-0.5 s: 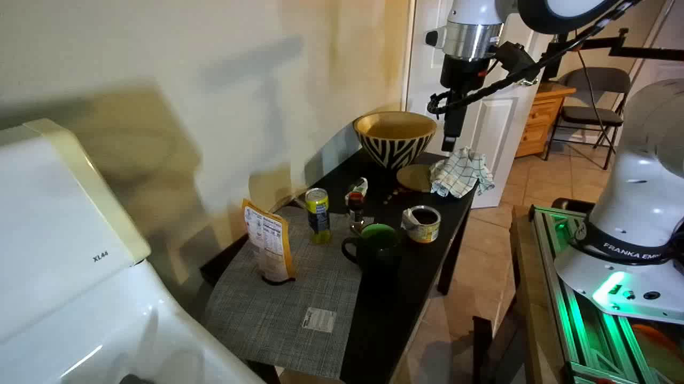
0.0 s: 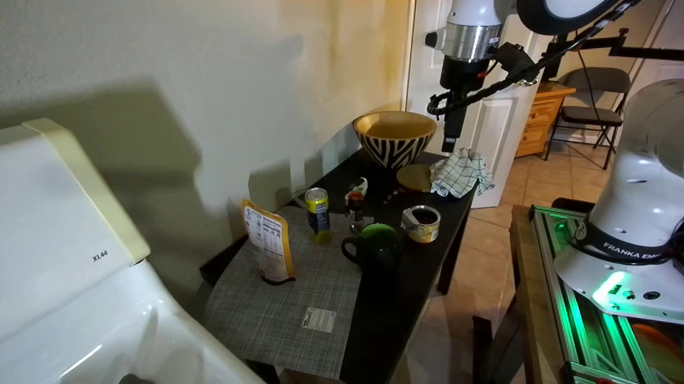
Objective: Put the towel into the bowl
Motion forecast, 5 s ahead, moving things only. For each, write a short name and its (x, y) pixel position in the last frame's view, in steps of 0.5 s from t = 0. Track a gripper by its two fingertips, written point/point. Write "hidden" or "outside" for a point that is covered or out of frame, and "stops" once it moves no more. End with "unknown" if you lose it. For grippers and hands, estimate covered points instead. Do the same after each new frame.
gripper: (448, 131)/(447, 151) (449, 129)/(447, 149) (477, 108)/(468, 126) (505, 127)/(492, 145) (504, 133)/(490, 151) (495, 138)/(478, 152) (484, 143)/(464, 154) (484, 158)/(462, 168) (479, 166)/(465, 172) (467, 162)/(466, 163) (462, 159)/(461, 159)

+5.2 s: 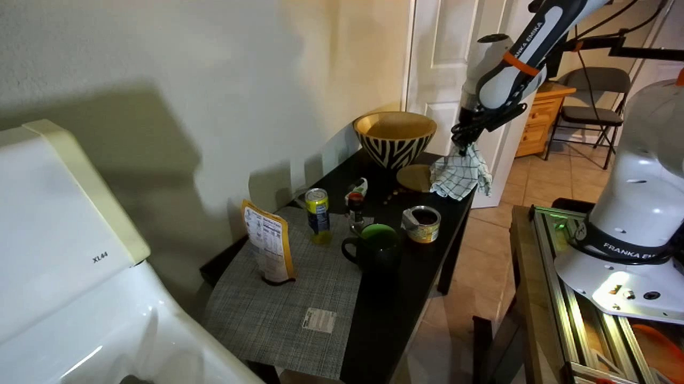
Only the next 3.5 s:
white checkered towel: (461, 173) (458, 146) (456, 118) (452, 92) (441, 80) (425, 95) (409, 116) (393, 134)
gripper: (463, 154)/(462, 155) (458, 124)/(458, 124) (470, 69)/(469, 69) (462, 54)/(461, 54) (448, 43)/(447, 43) (415, 48)/(414, 48) (404, 85)/(402, 85) (418, 87)/(405, 87)

